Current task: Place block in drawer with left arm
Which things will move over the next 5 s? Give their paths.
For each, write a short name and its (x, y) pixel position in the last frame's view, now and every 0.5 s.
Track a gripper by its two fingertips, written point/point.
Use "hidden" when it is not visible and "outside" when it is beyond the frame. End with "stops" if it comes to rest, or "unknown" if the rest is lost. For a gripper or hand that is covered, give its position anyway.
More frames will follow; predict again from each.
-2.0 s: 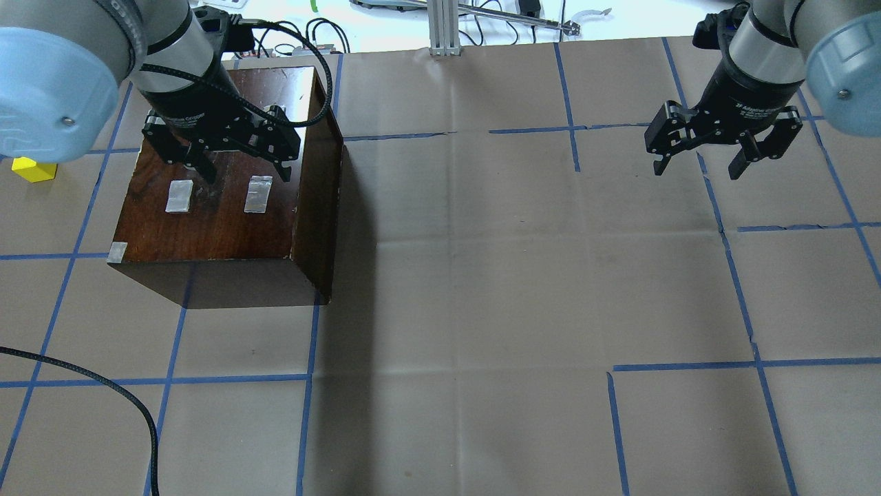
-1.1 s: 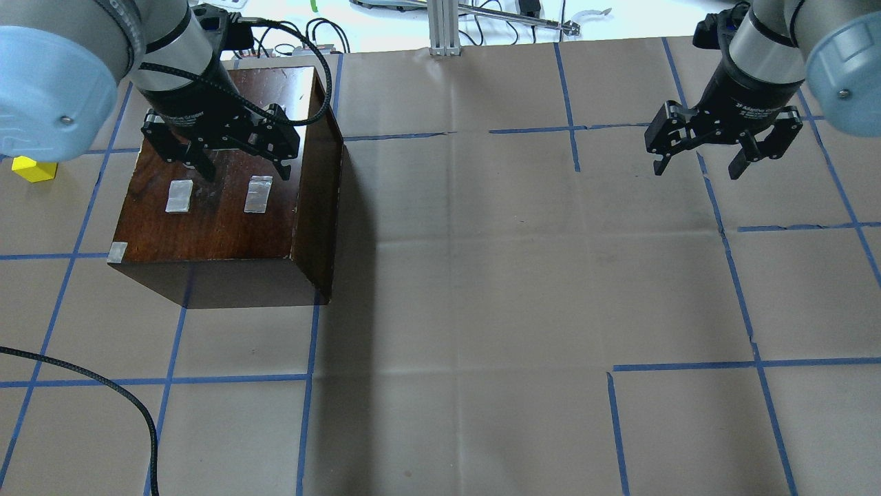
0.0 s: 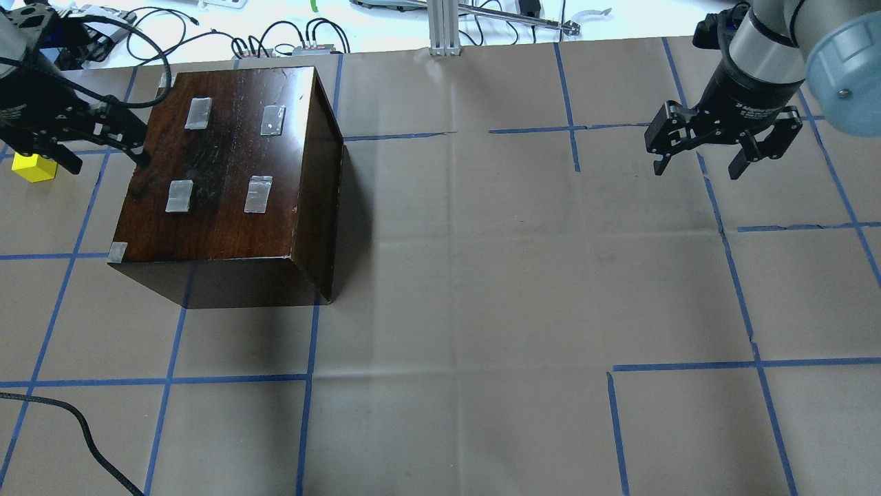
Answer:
robot's left gripper: (82, 169)/(147, 162) (34, 160)/(89, 153) (30, 163)/(75, 155) (57, 173)/(94, 163) (86, 191)/(120, 180) (96, 195)/(128, 185) (107, 200)/(139, 189) (115, 202)/(147, 192) (105, 199)/(138, 190) (80, 206)/(114, 198) (60, 201)/(96, 194)

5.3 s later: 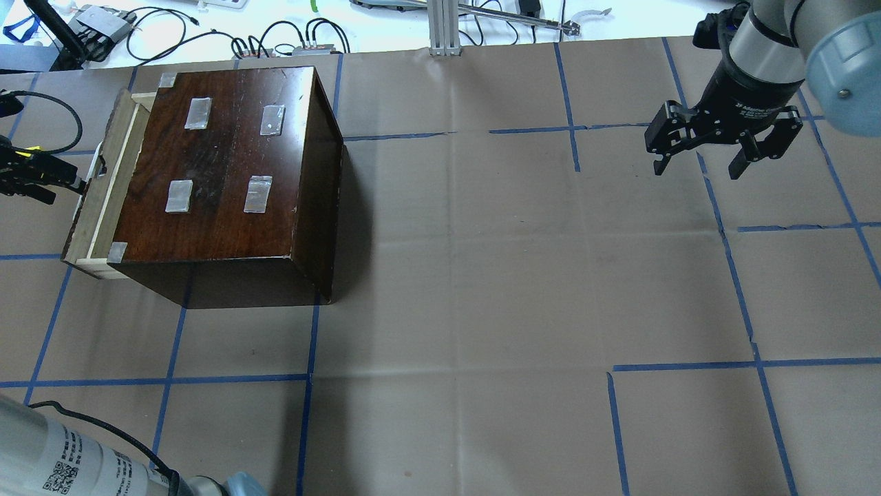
wooden drawer: (132, 187) (126, 188) (120, 188) stops
robot's left gripper: (56, 199)/(91, 192) (35, 201)/(71, 194) (24, 203)/(61, 198) outside/(39, 188) outside/(11, 178) outside outside outside/(0, 136) outside/(25, 140) (10, 156)/(48, 154) (19, 162)/(53, 160)

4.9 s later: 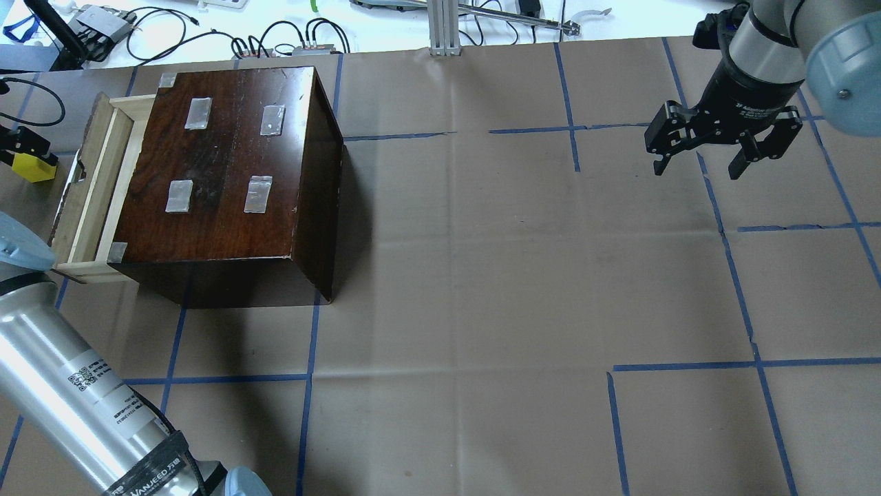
yellow block: (34, 164) (33, 162) (15, 150) hidden hidden (28, 163) (74, 163) (98, 185) (109, 197) stops
robot's left gripper: (16, 161)/(53, 159) (24, 162)/(47, 160) outside/(12, 144) outside outside (11, 164)/(42, 158) (63, 164)/(94, 159) (95, 189)/(124, 185) (100, 193)/(134, 188) (65, 174)/(119, 167) (37, 166)/(96, 157)

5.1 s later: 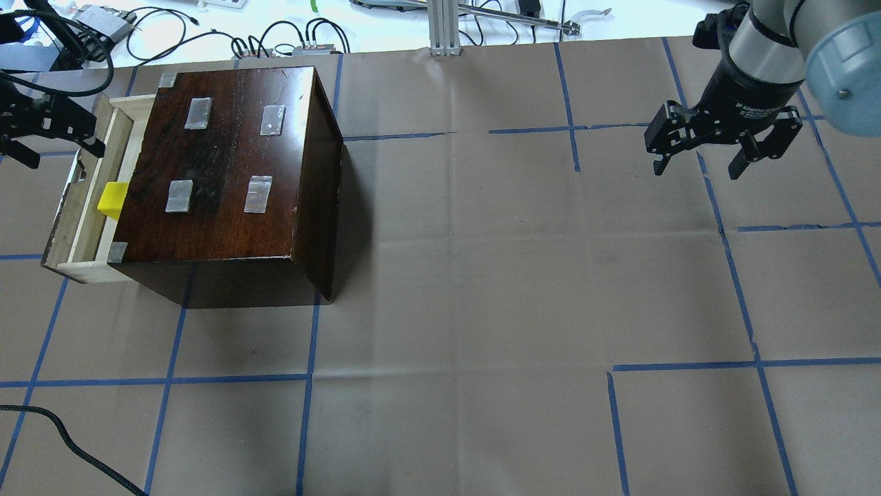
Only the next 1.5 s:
robot's left gripper: (41, 163)/(102, 152) (117, 153)/(183, 136) (187, 163)/(256, 151) (214, 172)/(283, 162)

